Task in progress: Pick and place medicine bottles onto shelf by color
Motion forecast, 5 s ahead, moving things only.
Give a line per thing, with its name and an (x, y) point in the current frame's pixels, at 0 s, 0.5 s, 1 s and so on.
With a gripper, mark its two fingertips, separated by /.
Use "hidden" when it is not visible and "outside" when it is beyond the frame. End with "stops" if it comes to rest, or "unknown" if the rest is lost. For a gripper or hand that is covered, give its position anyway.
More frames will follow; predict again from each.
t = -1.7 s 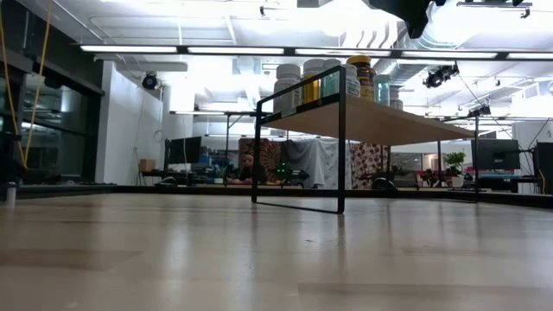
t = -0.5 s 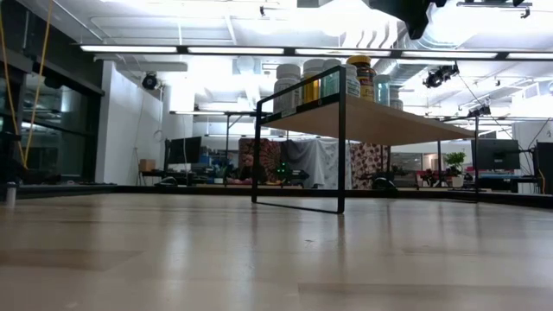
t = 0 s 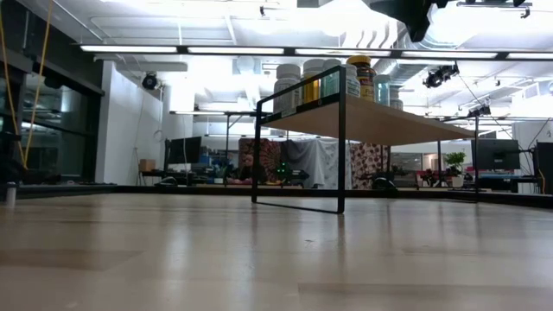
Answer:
large white medicine bottle: hidden (224, 0) hidden hidden hidden (282, 0) (282, 0) (282, 0) (306, 1) (397, 9) (428, 40)
robot's right gripper: outside/(371, 6) outside outside outside outside outside outside outside outside (385, 2)/(382, 32) (408, 40)/(421, 56)

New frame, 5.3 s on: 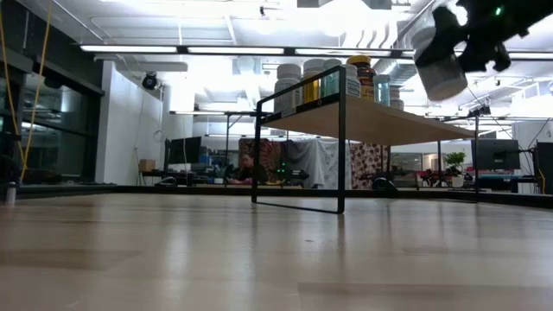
large white medicine bottle: (438, 63) (429, 69) (424, 85) (425, 90) (425, 95) stops
robot's right gripper: (416, 62)/(434, 71) (409, 70)/(425, 77) (407, 82)/(421, 93) (407, 95)/(421, 105) (407, 96)/(421, 106) (407, 99)/(421, 108) (408, 104)/(423, 112) (407, 104)/(427, 114) (409, 94)/(430, 103) (409, 42)/(429, 55) outside/(410, 5)

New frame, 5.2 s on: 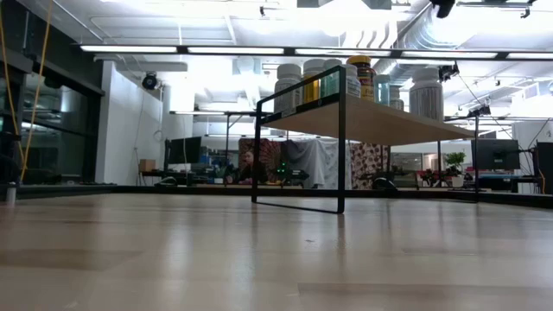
small pink medicine bottle: hidden hidden hidden hidden hidden hidden hidden hidden hidden (135, 0) (210, 15)

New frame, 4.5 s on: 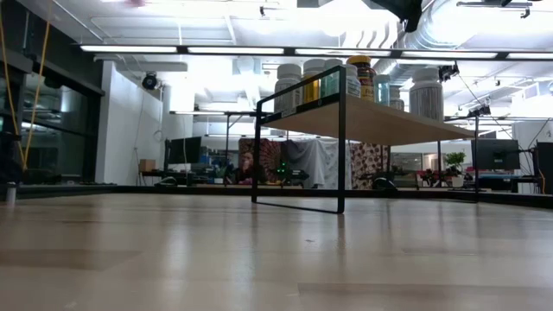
small pink medicine bottle: (135, 0) (210, 15) (285, 29) (304, 46) (310, 62) (314, 74) (316, 79) (320, 81) stops
robot's left gripper: outside outside (296, 8)/(299, 2) (297, 26)/(300, 19) (305, 44)/(309, 38) (305, 59)/(310, 53) (305, 59)/(311, 54) (309, 58)/(316, 51) (301, 27)/(308, 15) outside outside
robot's right gripper: outside outside outside outside outside/(366, 1) outside/(366, 1) outside/(366, 2) outside/(366, 2) outside/(366, 4) outside/(366, 6) outside/(365, 8)

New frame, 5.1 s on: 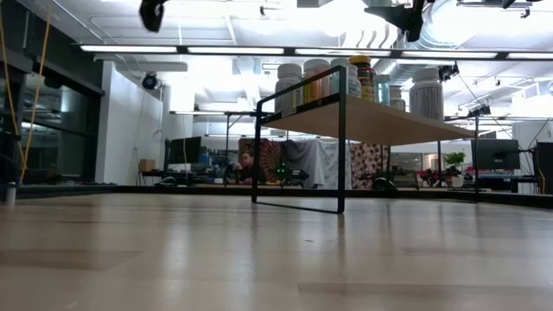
robot's left gripper: outside (177, 3)/(177, 3) (148, 3)/(148, 3) (140, 37)/(140, 37) (143, 51)/(143, 51) stops
robot's right gripper: outside/(365, 8) outside/(365, 9) outside/(367, 3) (370, 13)/(370, 14) (374, 5)/(374, 5) outside (448, 13)/(448, 13) (446, 40)/(446, 40) (439, 82)/(439, 82) stops

